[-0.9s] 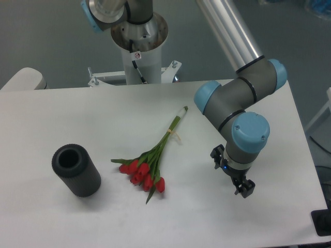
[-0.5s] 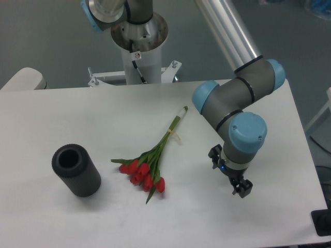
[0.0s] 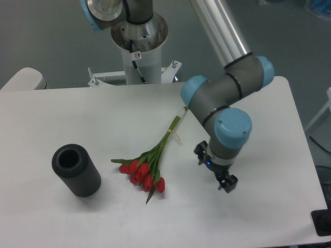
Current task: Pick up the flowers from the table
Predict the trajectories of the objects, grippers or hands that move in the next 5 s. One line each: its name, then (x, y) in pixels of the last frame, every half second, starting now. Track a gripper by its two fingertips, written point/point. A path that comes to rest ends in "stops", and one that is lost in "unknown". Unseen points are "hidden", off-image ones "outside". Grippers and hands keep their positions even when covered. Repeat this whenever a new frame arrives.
bunch of red tulips: (153, 157) (153, 157) (153, 157) (153, 157) (153, 157) (157, 162) (163, 168) (175, 178) (196, 186) (212, 192) (216, 195)
gripper: (222, 188)/(204, 165) (188, 168)/(171, 147) (173, 165)/(153, 148) (171, 162)/(152, 144) (168, 159)/(150, 142) (159, 154)/(157, 152) (165, 160)/(163, 159) (181, 172)/(181, 172) (202, 178)/(202, 178) (222, 190)/(222, 190) (222, 190)/(222, 190)

